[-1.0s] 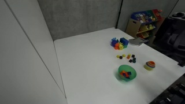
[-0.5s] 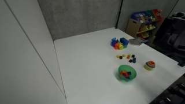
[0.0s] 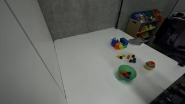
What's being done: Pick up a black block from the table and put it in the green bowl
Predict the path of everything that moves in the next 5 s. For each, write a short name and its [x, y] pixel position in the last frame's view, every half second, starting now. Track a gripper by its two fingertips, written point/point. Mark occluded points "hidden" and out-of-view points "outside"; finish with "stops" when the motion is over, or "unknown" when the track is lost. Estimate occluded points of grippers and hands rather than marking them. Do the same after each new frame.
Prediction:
gripper: outside outside [171, 36]/[161, 39] [154, 45]/[146, 48] [147, 51]/[140, 55] [146, 51]/[139, 55] [140, 54]/[134, 57] [135, 55]/[129, 58] [134, 56]/[129, 59] [133, 58]/[128, 61] [132, 58]/[127, 61]

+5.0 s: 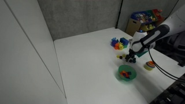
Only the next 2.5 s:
small black block: [131, 61] [131, 61] [129, 60] [129, 58] [131, 65] [132, 75]
gripper: [132, 58]/[127, 61] [131, 60]/[128, 62] [129, 60]/[127, 61] [128, 57]/[126, 58] [133, 60]/[131, 62] [144, 58]/[139, 61]

